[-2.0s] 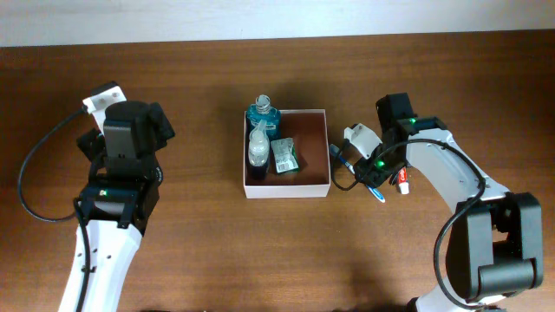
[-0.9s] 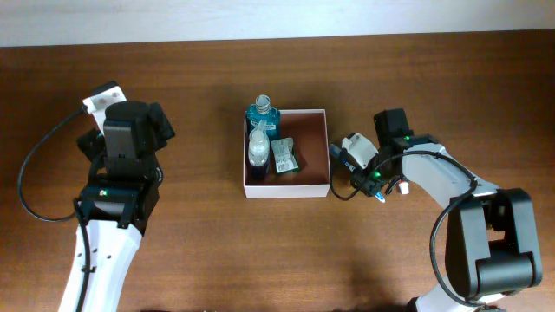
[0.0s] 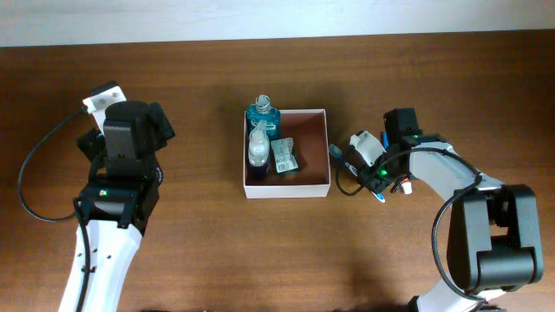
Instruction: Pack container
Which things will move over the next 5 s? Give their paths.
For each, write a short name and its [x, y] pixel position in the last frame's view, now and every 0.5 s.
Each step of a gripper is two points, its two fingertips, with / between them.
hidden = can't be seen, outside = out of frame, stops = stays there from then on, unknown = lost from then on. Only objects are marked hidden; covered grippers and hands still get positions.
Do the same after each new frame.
blue and white toothbrush: [357, 173] [357, 173] [357, 173] [354, 174] [355, 174] [360, 174] [361, 171] [362, 170] [362, 170] [363, 172] [369, 144]
robot's right gripper: [359, 182]/[368, 174] [360, 182]/[368, 175] [357, 180]/[362, 176] [352, 181]/[354, 179] [353, 179]/[353, 179] [363, 170]/[364, 170] [366, 149]/[370, 148] [356, 173]/[374, 164] [359, 174]/[363, 172] [361, 174]/[361, 174] [367, 146]/[367, 146]

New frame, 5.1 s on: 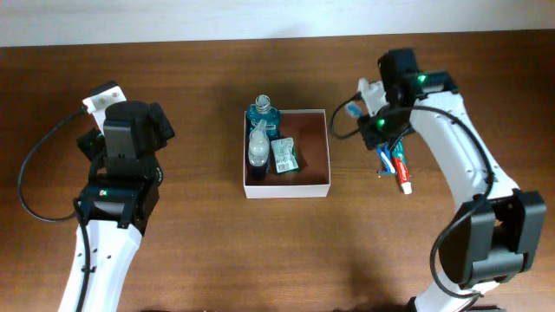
blue and white toothbrush: [370, 137] [329, 132] [314, 135] [299, 138] [298, 145] [299, 156] stops
robot's right gripper: [369, 139]/[369, 139] [326, 133]/[326, 133] [300, 138]/[300, 138] [297, 139]/[297, 139] [296, 147]/[296, 147] [288, 151]/[309, 144] [341, 143]/[366, 138] [369, 136]/[407, 136] [364, 155]/[389, 154] [364, 156]/[384, 155] [373, 155]/[377, 155]

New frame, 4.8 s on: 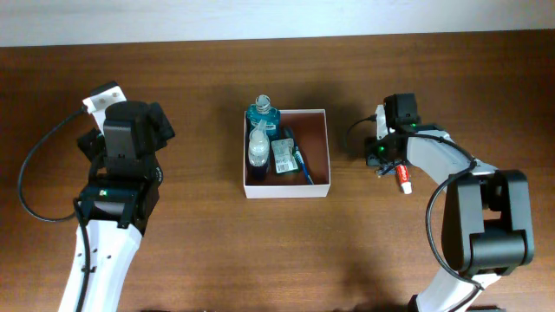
blue razor: [384, 155] [381, 162] [349, 122] [337, 139] [326, 156] [319, 166] stops
red and teal toothpaste tube: [400, 166] [400, 166] [400, 166] [400, 166] [400, 166] [400, 166] [400, 166] [399, 165] [397, 163] [389, 162] [358, 140]
robot's right gripper: [369, 156]/[381, 155] [376, 164]/[377, 164] [342, 125]/[343, 125] [295, 143]/[316, 136] [377, 146]/[411, 145] [401, 164]/[430, 165] [390, 169]/[416, 168] [394, 174]/[404, 173] [395, 171]/[399, 170] [388, 169]/[391, 169] [377, 137]/[380, 137]

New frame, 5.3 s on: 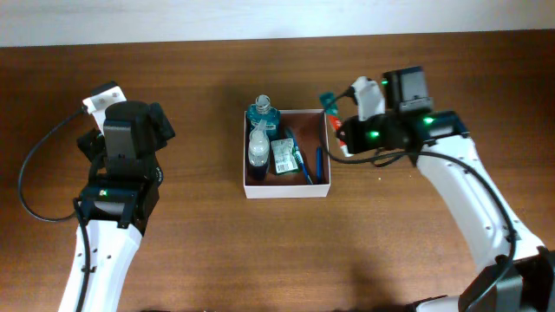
red and teal toothpaste tube: [336, 124] [305, 136] [299, 152] stops
robot's right gripper: [336, 134]/[338, 133] [304, 144]/[306, 143] [288, 148]/[322, 137] [333, 143]/[374, 124] [349, 152]/[394, 128] [364, 121]/[420, 83] [406, 187]/[480, 144] [389, 195]/[455, 170] [392, 189]/[452, 174] [377, 190]/[427, 174] [374, 195]/[420, 179]

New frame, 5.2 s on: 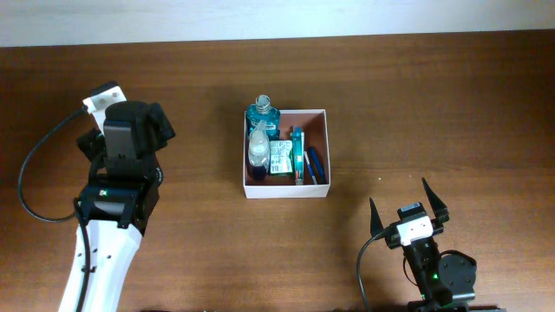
robot's left gripper: [98, 131]/[146, 109] [98, 131]/[146, 109] [98, 131]/[146, 109] [100, 142]/[148, 121] [94, 190]/[143, 167] [112, 204]/[155, 183] [116, 206]/[156, 186] [113, 211]/[155, 193] [118, 207]/[164, 194] stops

